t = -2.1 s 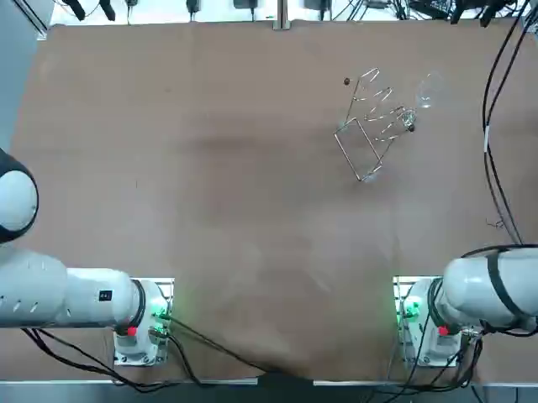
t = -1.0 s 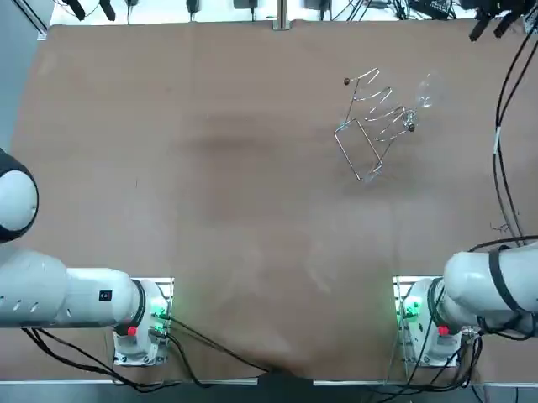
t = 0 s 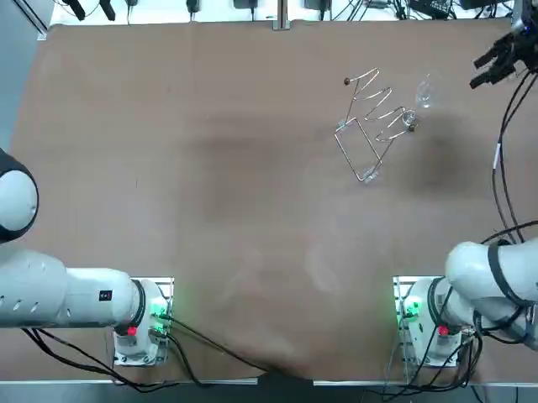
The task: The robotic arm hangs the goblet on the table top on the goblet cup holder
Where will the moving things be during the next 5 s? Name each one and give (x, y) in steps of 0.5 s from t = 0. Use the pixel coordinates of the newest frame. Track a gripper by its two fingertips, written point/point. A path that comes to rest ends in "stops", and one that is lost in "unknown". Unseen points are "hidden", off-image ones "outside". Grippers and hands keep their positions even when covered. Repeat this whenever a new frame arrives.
right gripper: (472, 86)/(475, 65) (461, 99)/(462, 77) (448, 111)/(447, 88) (439, 119)/(437, 97) (427, 121)/(426, 99) (421, 119)/(420, 98) (416, 118)/(417, 98) (413, 119)/(414, 98) (411, 120)/(411, 98) stops

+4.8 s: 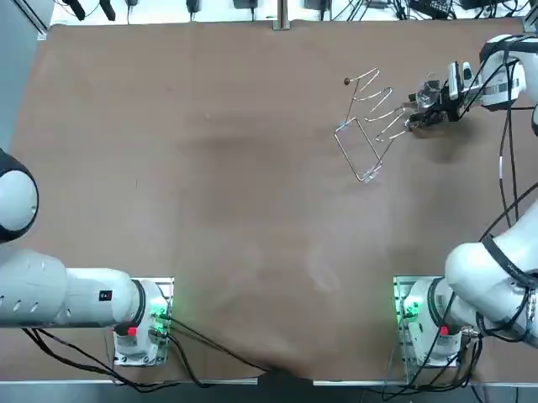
clear glass goblet: (424, 98) (424, 98) (423, 96) (423, 94) (427, 91) (431, 86) (436, 72) (428, 67) (431, 61) stops
right gripper: (409, 120)/(409, 97) (409, 117)/(408, 100) (408, 113)/(408, 104) (408, 110)/(408, 105) (412, 107)/(412, 102) (417, 103)/(417, 98) (426, 90)/(425, 85) (433, 77)/(433, 71) (439, 68)/(439, 61) (444, 63)/(443, 57) (445, 66)/(445, 62)

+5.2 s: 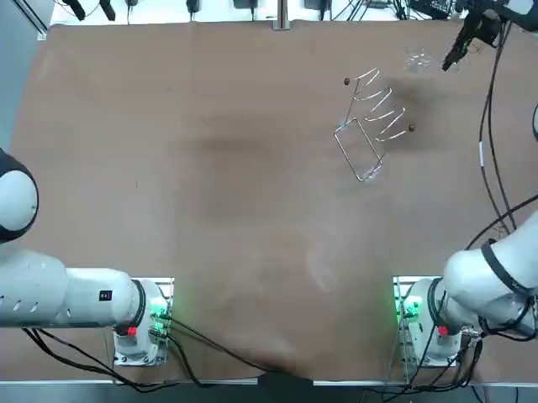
clear glass goblet: (431, 60) (434, 67) (436, 74) (433, 75) (426, 74) (418, 72) (407, 73) (401, 71) (391, 75) (383, 77) (378, 78)
right gripper: (444, 69)/(445, 65) (443, 75)/(445, 73) (442, 81)/(445, 81) (437, 81)/(441, 82) (426, 78)/(431, 80) (415, 76)/(422, 77) (405, 73)/(411, 74) (398, 69)/(403, 71) (389, 73)/(395, 75) (381, 76)/(387, 78) (377, 77)/(382, 78)

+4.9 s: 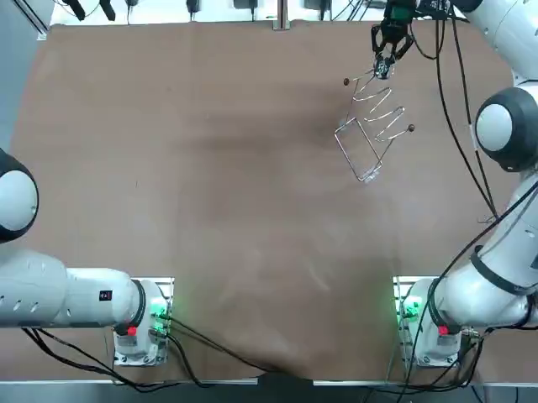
clear glass goblet: (379, 78) (376, 78) (378, 77) (379, 78) (378, 78) (378, 77) (378, 77) (378, 79) (376, 83) (373, 87) (368, 90)
right gripper: (377, 76)/(383, 78) (375, 77)/(381, 78) (376, 75)/(382, 77) (378, 77)/(384, 78) (378, 77)/(384, 78) (377, 75)/(383, 77) (377, 75)/(382, 77) (376, 77)/(382, 79) (375, 82)/(381, 83) (373, 86)/(379, 87) (368, 88)/(373, 90)

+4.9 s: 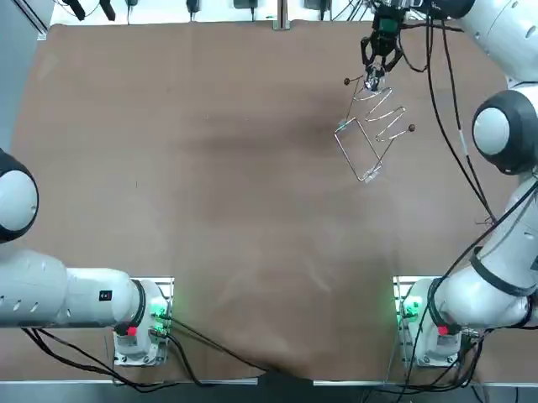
clear glass goblet: (369, 90) (367, 90) (366, 93) (360, 106) (353, 111) (362, 107) (361, 108) (368, 103) (365, 106) (362, 108) (361, 109)
right gripper: (368, 88)/(374, 90) (365, 88)/(371, 90) (364, 88)/(371, 90) (363, 85)/(374, 89) (361, 81)/(378, 88) (366, 70)/(386, 79) (385, 38)/(410, 47) (413, 20)/(438, 24) (435, 16)/(463, 17) (449, 9)/(478, 10) (456, 13)/(486, 15)

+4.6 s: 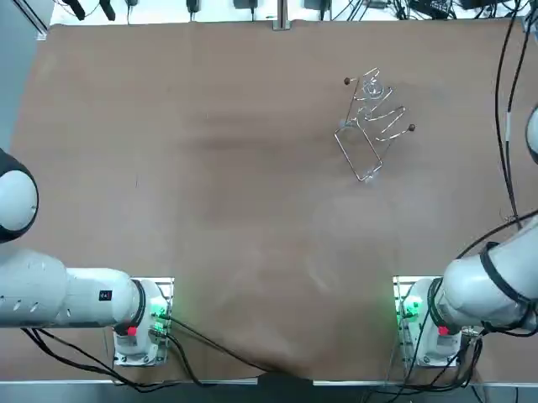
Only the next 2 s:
right gripper: (452, 8)/(482, 8) (457, 15)/(487, 17) (462, 22)/(493, 26) stops

